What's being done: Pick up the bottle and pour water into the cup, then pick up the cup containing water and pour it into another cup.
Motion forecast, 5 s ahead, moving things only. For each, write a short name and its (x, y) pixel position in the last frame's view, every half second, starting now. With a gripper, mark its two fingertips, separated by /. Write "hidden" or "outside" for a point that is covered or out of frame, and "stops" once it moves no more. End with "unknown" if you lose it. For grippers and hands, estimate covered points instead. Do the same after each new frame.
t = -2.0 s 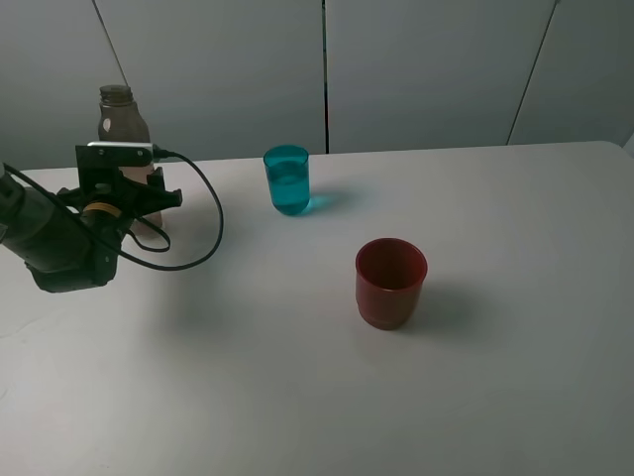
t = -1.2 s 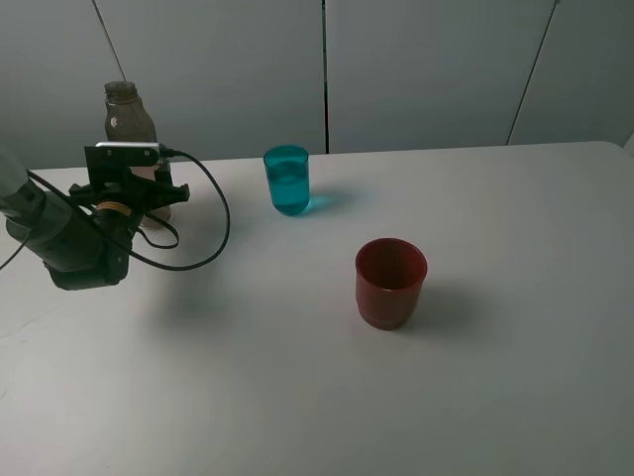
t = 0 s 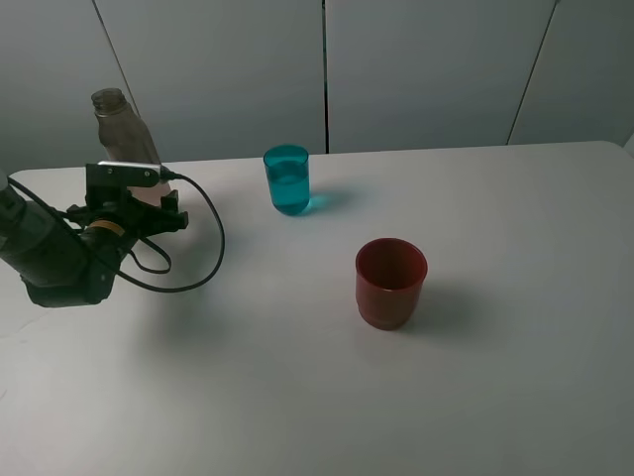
black robot gripper: (100, 194)/(176, 191) (79, 192)/(161, 190) (73, 181)/(166, 185) (135, 180)/(216, 188) (194, 178)/(263, 191) (216, 177)/(280, 191) (237, 175)/(296, 190) (250, 171)/(308, 187) (261, 168)/(318, 184) (270, 162)/(325, 178) (273, 165)/(328, 181)

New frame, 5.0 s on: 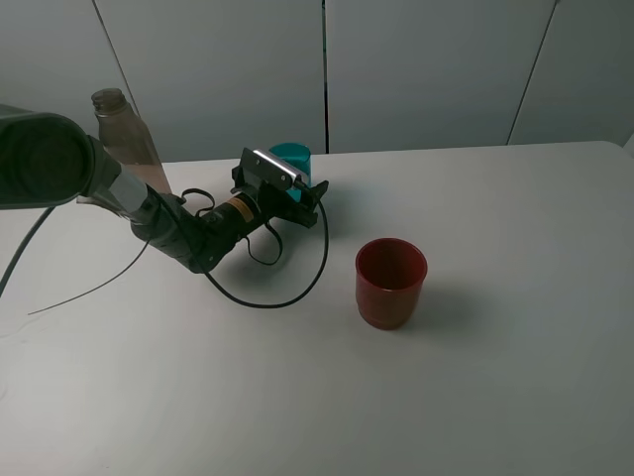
translucent teal cup: (290, 178) (294, 177) (293, 175) (288, 145) (279, 133) (287, 135) (289, 149) (305, 167) (314, 181) (324, 190) (334, 200)
black robot gripper: (272, 165)/(328, 181) (278, 167)/(325, 181) (277, 166)/(324, 178) (271, 137)/(322, 152) (262, 124)/(316, 144) (272, 125)/(325, 155) (275, 136)/(327, 175) (293, 151)/(340, 198) (303, 162)/(344, 214) (315, 169)/(349, 224) (326, 175)/(353, 234)

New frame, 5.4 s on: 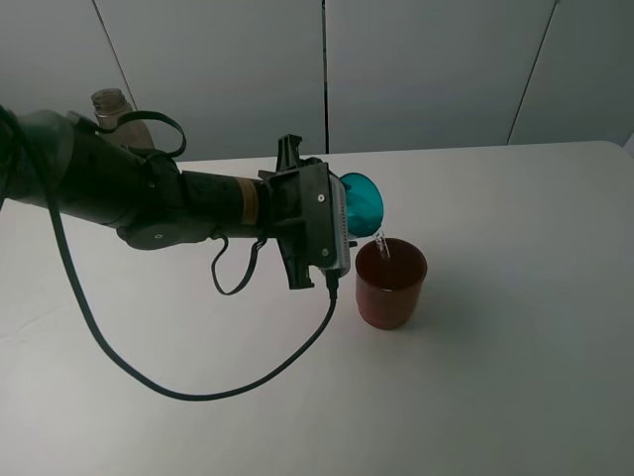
translucent teal cup: (342, 206) (335, 212) (338, 213) (339, 215) (336, 216) (334, 212) (340, 206) (350, 204) stops
black robot gripper: (335, 179)/(357, 241) (329, 185)/(346, 249) (334, 185)/(344, 249) (336, 184)/(340, 249) (335, 184)/(336, 250) (334, 180)/(331, 246) (342, 173)/(335, 240) (355, 171)/(342, 237) (358, 170)/(341, 235) (361, 169)/(339, 233) (366, 170)/(339, 232)

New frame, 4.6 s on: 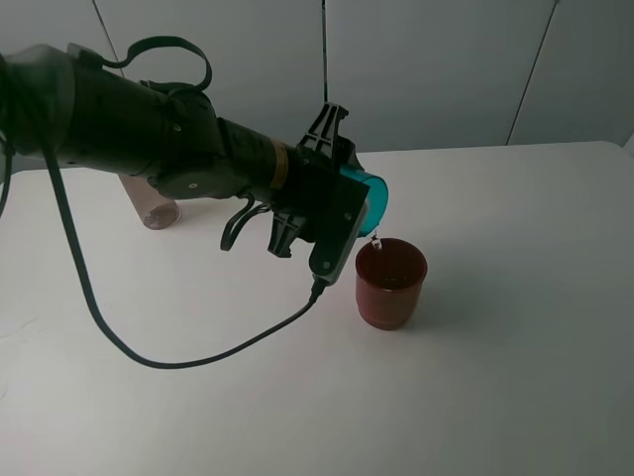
translucent teal cup: (351, 199) (353, 200) (358, 200) (374, 190) (385, 185) (388, 185) (389, 146) (368, 99) (315, 94) (281, 143) (277, 173)
black robot gripper: (362, 169)/(339, 233) (367, 170)/(339, 232) (373, 172)/(342, 232) (393, 160)/(356, 222) (406, 153)/(366, 216) (411, 154)/(368, 216) (390, 119)/(388, 181) (347, 84)/(388, 133) (290, 95)/(345, 115) (258, 145)/(310, 156) (257, 173)/(304, 179)

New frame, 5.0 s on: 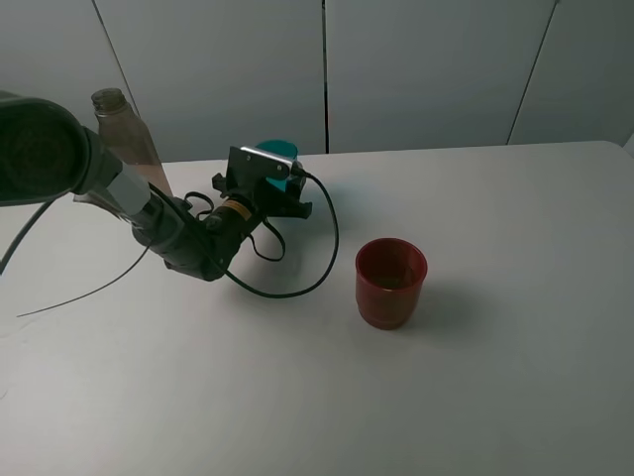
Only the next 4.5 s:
black robot gripper: (257, 173)/(304, 179) (258, 174)/(307, 181) (252, 174)/(313, 182) (217, 149)/(291, 162) (183, 125)/(269, 141) outside outside outside outside outside

